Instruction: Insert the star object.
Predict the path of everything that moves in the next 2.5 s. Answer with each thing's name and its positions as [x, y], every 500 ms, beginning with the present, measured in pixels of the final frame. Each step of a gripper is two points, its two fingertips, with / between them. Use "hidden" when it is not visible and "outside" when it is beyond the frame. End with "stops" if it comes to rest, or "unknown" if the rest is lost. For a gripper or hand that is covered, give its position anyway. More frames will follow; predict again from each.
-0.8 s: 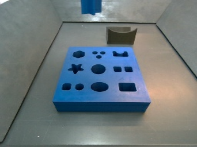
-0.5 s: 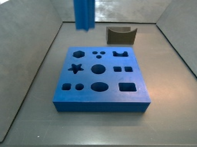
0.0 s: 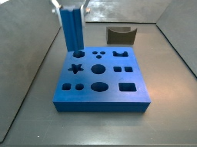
blue star-shaped peg: [73, 29] [74, 45] [72, 53] [70, 55] [71, 59] [72, 64]
gripper: [81, 24]/[66, 24] [83, 42]/[68, 42] [82, 49]/[68, 49] [76, 51]/[63, 50] [79, 60]/[66, 57] [79, 66]/[68, 63]

